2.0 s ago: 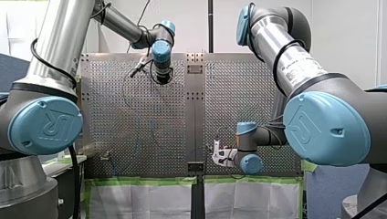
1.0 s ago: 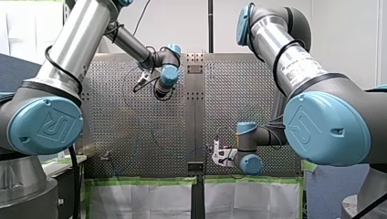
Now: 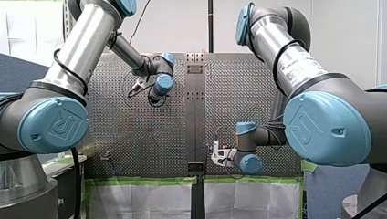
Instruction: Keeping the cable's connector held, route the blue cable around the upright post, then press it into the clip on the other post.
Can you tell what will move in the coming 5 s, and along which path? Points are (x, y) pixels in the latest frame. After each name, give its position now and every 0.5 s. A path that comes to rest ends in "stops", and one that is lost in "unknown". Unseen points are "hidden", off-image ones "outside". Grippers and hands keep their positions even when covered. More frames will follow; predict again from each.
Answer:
thin blue cable: (154, 137) (154, 139) (155, 140) (156, 143) (156, 144) (157, 146) (157, 147) (158, 149) (160, 151) (161, 150) (161, 146)
robot's left gripper: (156, 98) (155, 102) (155, 112) (153, 119) (153, 122) (154, 128) (153, 129) (157, 141) (161, 152) (167, 158) (175, 163)

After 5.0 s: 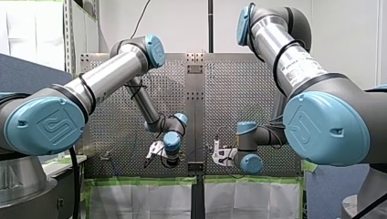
robot's left gripper: (175, 163) (182, 162) (188, 162) (193, 164) (200, 165) (199, 163) (197, 161) (194, 161) (194, 160) (192, 163) (196, 162)
robot's right gripper: (228, 152) (228, 152) (228, 153) (228, 155) (229, 149) (229, 149) (229, 149) (229, 149) (228, 150) (233, 160) (237, 156)

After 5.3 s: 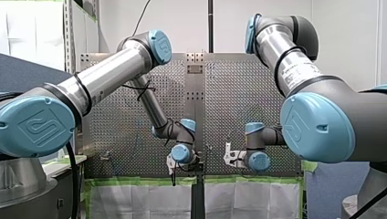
thin blue cable: (168, 142) (170, 143) (171, 143) (172, 144) (173, 144) (173, 144) (174, 143) stops
robot's left gripper: (197, 159) (198, 153) (198, 153) (200, 155) (197, 161) (199, 158) (203, 153) (203, 148) (201, 146) (198, 146) (199, 149)
robot's right gripper: (241, 157) (243, 158) (243, 155) (248, 155) (247, 154) (248, 153) (249, 152) (251, 153) (252, 146) stops

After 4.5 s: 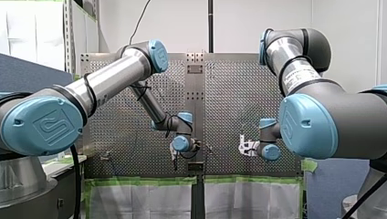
robot's left gripper: (198, 146) (199, 149) (199, 155) (200, 151) (204, 155) (207, 151) (207, 151) (207, 151) (204, 142) (199, 135) (194, 131)

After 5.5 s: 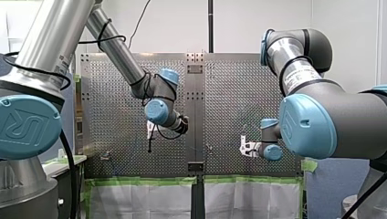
thin blue cable: (174, 135) (174, 134) (174, 134) (175, 134) (176, 133) (178, 132) (173, 178) (171, 197) (170, 198) stops
robot's left gripper: (186, 127) (179, 122) (173, 114) (169, 109) (168, 108) stops
robot's right gripper: (253, 147) (253, 147) (255, 148) (261, 141) (262, 129) (264, 113) (266, 97) stops

